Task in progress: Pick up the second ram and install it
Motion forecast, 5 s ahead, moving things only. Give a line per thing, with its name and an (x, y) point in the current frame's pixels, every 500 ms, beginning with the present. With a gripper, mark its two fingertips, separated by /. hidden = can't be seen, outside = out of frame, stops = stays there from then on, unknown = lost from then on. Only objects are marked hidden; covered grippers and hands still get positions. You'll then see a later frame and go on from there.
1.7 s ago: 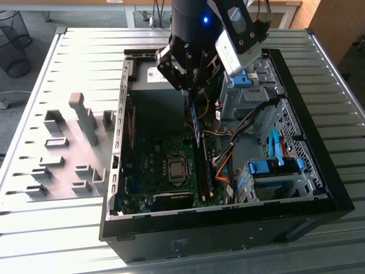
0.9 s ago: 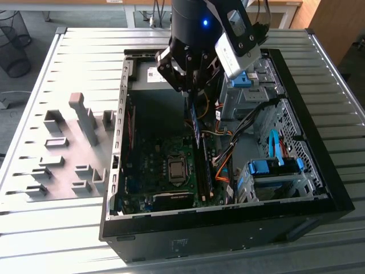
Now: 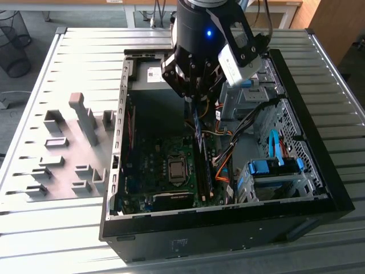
blue RAM stick: (198, 128) (198, 130) (198, 132) (199, 133) (199, 134) (200, 135) (200, 137) (199, 140) (199, 143) (198, 146) (198, 147)
black robot gripper: (193, 114)/(197, 114) (193, 116)/(197, 116) (194, 118)/(198, 118) (195, 120)/(199, 120) (195, 121)/(199, 121) (196, 122)/(200, 122) (196, 124)/(200, 124) (195, 127)/(199, 127) (195, 130)/(199, 130) (195, 133)/(199, 133) (195, 135)/(199, 135)

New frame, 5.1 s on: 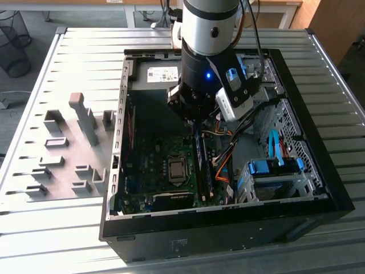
blue RAM stick: (198, 147) (201, 148) (203, 148) (204, 149) (204, 149) (205, 151) (205, 152) (205, 154) (204, 156) stops
black robot gripper: (195, 135)/(199, 135) (197, 136)/(201, 136) (199, 136)/(203, 136) (200, 137)/(204, 137) (200, 137)/(204, 137) (201, 139)/(205, 139) (201, 141)/(205, 141) (201, 143)/(205, 143) (201, 146)/(205, 146) stops

